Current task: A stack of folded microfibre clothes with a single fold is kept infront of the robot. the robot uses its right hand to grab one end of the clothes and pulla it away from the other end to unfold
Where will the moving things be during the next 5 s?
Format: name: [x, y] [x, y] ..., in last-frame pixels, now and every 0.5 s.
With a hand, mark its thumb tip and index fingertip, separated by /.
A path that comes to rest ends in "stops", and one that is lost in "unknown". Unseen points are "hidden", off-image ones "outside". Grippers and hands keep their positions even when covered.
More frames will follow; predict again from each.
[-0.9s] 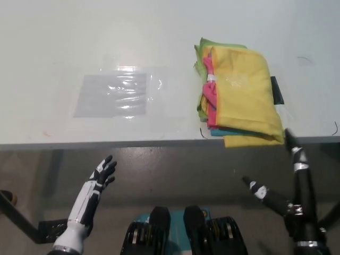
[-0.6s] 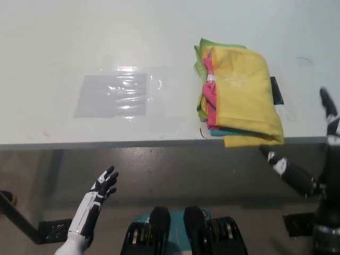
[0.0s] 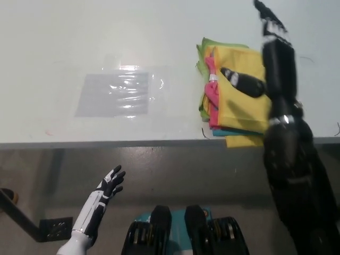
stack of multicoloured microfibre cloths: [240, 94] [240, 94] [243, 92] [241, 92] [243, 91] [256, 92] [263, 93] [266, 94] stops
left robot hand: [113, 170]/[120, 166] [116, 171]/[123, 166] [116, 170]/[123, 165] [117, 168]/[125, 163] [118, 166]/[126, 162] [118, 171]/[126, 166] [118, 172]/[126, 168] [119, 173]/[127, 168] [118, 172]/[125, 168] [105, 171]/[112, 166] [104, 183]/[111, 178]
right robot hand: [222, 70]/[256, 1] [212, 88]/[229, 30] [210, 96]/[237, 56] [233, 86]/[252, 59] [254, 82]/[269, 60] [290, 87]/[305, 69] outside outside [293, 118]/[339, 82] [238, 199]/[270, 142] [233, 222]/[261, 171]

